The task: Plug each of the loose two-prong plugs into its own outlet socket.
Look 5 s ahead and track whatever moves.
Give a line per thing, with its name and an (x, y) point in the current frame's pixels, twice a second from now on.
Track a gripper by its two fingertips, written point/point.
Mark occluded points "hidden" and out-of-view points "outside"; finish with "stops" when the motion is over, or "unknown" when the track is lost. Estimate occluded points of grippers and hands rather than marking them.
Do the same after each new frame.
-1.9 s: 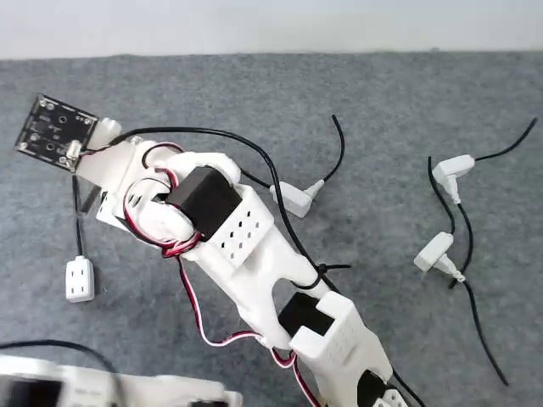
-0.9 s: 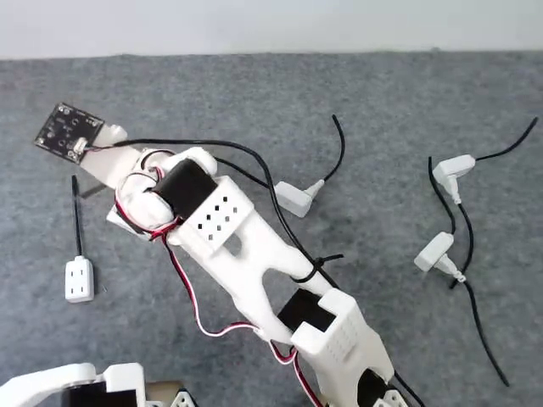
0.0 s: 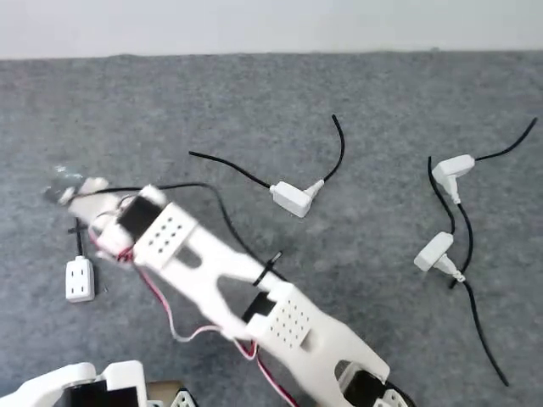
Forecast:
white outlet socket with black cord: (80, 273) (80, 273) (80, 273) (84, 271) (92, 269) (100, 266) (103, 265) (124, 253) hidden hidden hidden
white two-prong plug with black cord: (121, 237) (102, 243) (130, 211) (148, 195) (150, 195) (152, 194) (153, 193) (153, 193) (143, 206) (128, 227) (112, 248)
left gripper: outside outside (30, 301)/(20, 308) (34, 297)/(25, 304) (41, 290)/(32, 296) (49, 283)/(39, 289) (64, 277)/(54, 283) (97, 262)/(86, 266) (92, 274)/(81, 279) (57, 307)/(48, 315) (23, 341)/(14, 351)
right gripper: (124, 246)/(132, 231) (105, 252)/(113, 237) (132, 221)/(143, 206) (149, 206)/(161, 190) (151, 205)/(163, 189) (153, 204)/(165, 189) (154, 203)/(165, 188) (154, 203)/(165, 188) (145, 216)/(156, 200) (130, 236)/(139, 221) (115, 256)/(123, 241)

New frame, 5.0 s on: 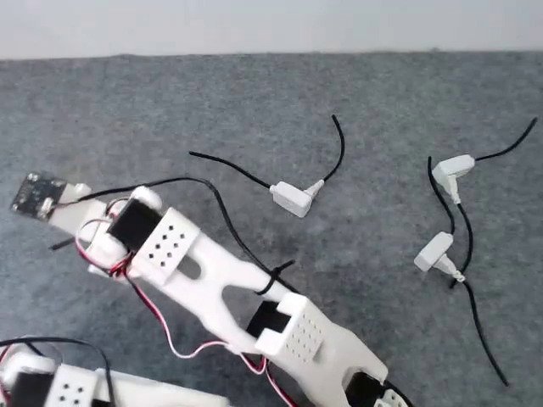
white outlet socket with black cord: hidden hidden (140, 244) (140, 244) (140, 244) (140, 244) (139, 246) (133, 245) (126, 242) stops
white two-prong plug with black cord: (112, 248) (123, 250) (134, 251) (138, 250) (138, 250) (138, 250) (136, 254) (132, 258) (128, 257) (126, 253) (135, 236)
right gripper: (115, 256)/(123, 241) (128, 257)/(131, 242) (142, 258)/(138, 243) (146, 256)/(141, 242) (146, 256)/(141, 242) (146, 256)/(141, 242) (144, 259)/(138, 245) (141, 262)/(134, 248) (137, 262)/(129, 248) (135, 259)/(129, 244) (143, 243)/(139, 227)

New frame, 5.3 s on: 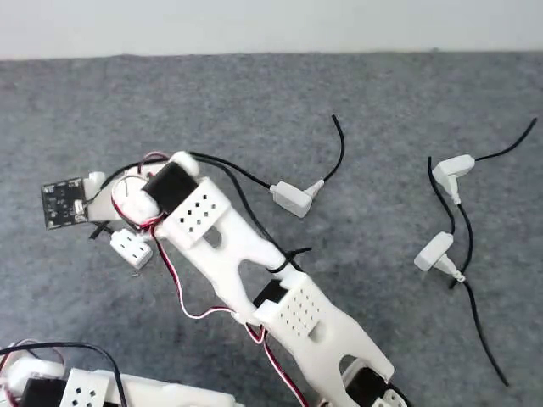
white two-prong plug with black cord: (147, 220) (140, 227) (155, 205) (170, 186) (165, 194) (136, 231) (129, 239) (132, 248) (142, 225) (178, 188) (218, 175)
left gripper: (19, 344)/(8, 354) (17, 309)/(4, 321) (20, 254)/(5, 272) (15, 242)/(1, 268) (27, 252)/(5, 270) (26, 251)/(5, 270) (29, 253)/(6, 270) (30, 251)/(7, 269) (39, 243)/(16, 259) (67, 236)/(43, 244) (106, 244)/(82, 241)
right gripper: (154, 227)/(152, 211) (147, 235)/(145, 219) (161, 214)/(161, 197) (175, 195)/(177, 179) (170, 202)/(171, 187) (142, 238)/(141, 223) (136, 246)/(134, 231) (140, 254)/(135, 239) (148, 233)/(147, 217) (182, 198)/(186, 181) (221, 186)/(227, 168)

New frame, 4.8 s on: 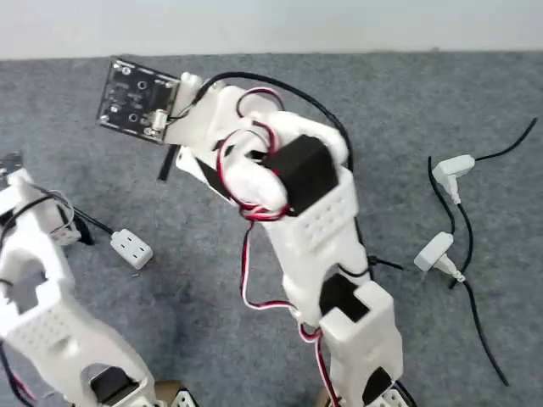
white outlet socket with black cord: (126, 244) (148, 247) (172, 247) (186, 247) stops
white two-prong plug with black cord: (211, 175) (229, 176) (209, 185) (187, 200) (161, 224) (146, 244) (176, 245) (179, 247) stops
left gripper: (90, 242)/(64, 242) (129, 245)/(108, 240) (123, 237)/(100, 232) (120, 232)/(96, 227) outside outside outside outside outside outside outside
right gripper: (214, 186)/(220, 167) (232, 187)/(238, 169) (213, 195)/(218, 177) (191, 210)/(195, 191) (167, 233)/(168, 216) (153, 252)/(151, 236) (185, 250)/(176, 237) (189, 250)/(177, 240) stops

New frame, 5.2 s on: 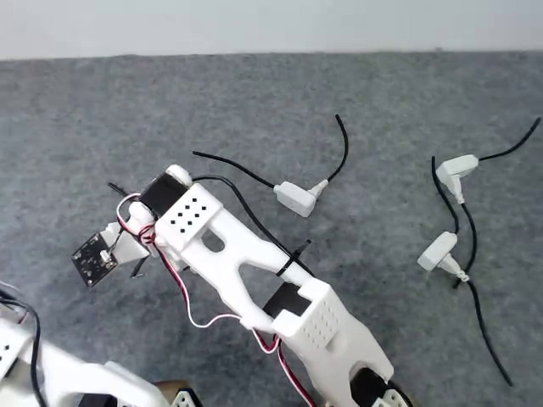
white outlet socket with black cord: (186, 247) (186, 246) (187, 243) (187, 240) (188, 238) (189, 237) (191, 228) (188, 210) (185, 203) stops
white two-prong plug with black cord: (181, 245) (179, 245) (180, 242) (184, 237) (186, 236) (187, 236) (187, 226) (189, 208) (192, 201) stops
left gripper: outside outside outside outside outside outside outside (39, 206)/(15, 221) (107, 157)/(65, 163) (147, 177)/(105, 177) (161, 214)/(130, 214)
right gripper: (190, 249)/(180, 237) (189, 250)/(179, 237) (190, 247)/(181, 235) (193, 244)/(185, 231) (195, 242)/(187, 230) (196, 242)/(188, 230) (195, 234)/(190, 219) (203, 186)/(217, 160) (227, 129)/(252, 85) (259, 140)/(286, 95) (295, 191)/(322, 158)

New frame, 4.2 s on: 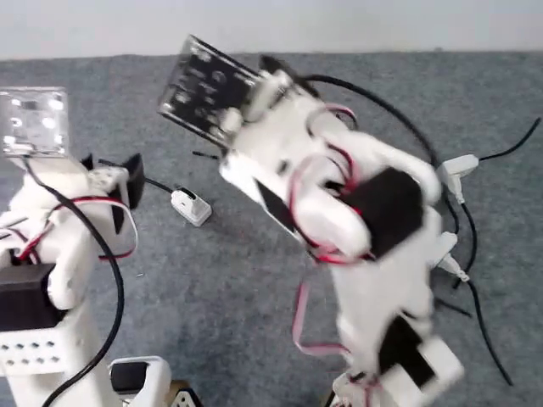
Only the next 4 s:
left gripper: (139, 154)/(91, 155) (153, 191)/(115, 192) (166, 228)/(139, 229) (180, 265)/(164, 265) (183, 278)/(170, 276) (184, 283)/(173, 281) stops
right gripper: (238, 109)/(264, 57) (273, 160)/(300, 120) (309, 211)/(337, 183) (344, 262)/(373, 246) (350, 271)/(373, 258) (356, 278)/(373, 269) stops

